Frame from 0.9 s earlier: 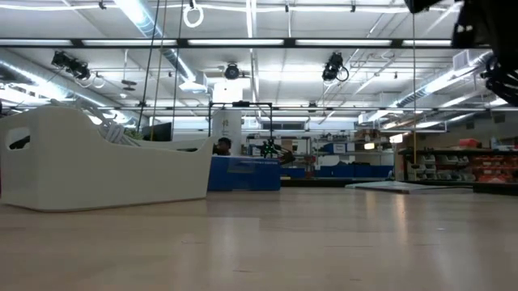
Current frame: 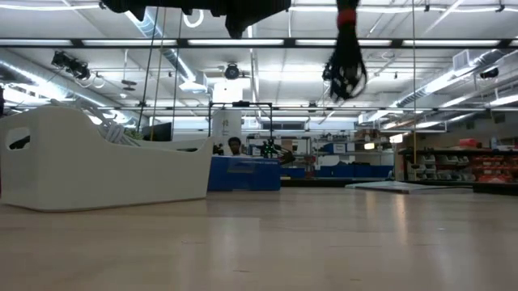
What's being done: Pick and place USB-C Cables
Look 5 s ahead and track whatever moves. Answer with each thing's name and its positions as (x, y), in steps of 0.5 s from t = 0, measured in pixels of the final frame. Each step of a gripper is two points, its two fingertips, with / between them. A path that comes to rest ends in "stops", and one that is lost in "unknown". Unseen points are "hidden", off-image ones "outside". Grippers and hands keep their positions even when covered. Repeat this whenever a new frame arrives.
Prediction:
black cable bundle with red strap: (347, 28) (282, 12) (261, 6) (256, 16) (201, 47) (146, 78) (123, 120) (125, 120) (129, 136) (131, 141) (132, 146)
robot's left gripper: (291, 0)/outside outside outside (282, 7)/(284, 1) (235, 44)/(237, 38) (170, 92)/(174, 85) (134, 147)/(141, 142) (144, 128)/(161, 113) (167, 103)/(176, 90) (154, 149)/(157, 147) (168, 94)/(170, 90)

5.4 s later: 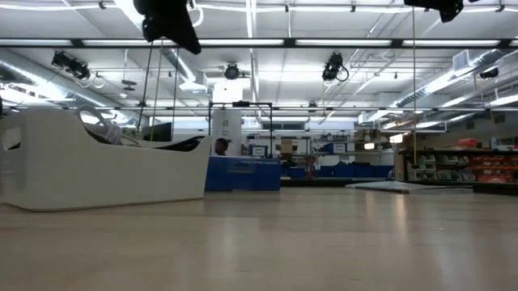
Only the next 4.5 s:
robot's left gripper: (198, 53)/(198, 53) (231, 69)/(231, 69) (235, 61)/(235, 61) (196, 54)/(196, 54) (150, 26)/(150, 26) (108, 11)/(107, 10) stops
robot's right gripper: outside outside/(411, 12) (406, 24)/(402, 31) (395, 34)/(395, 35) stops

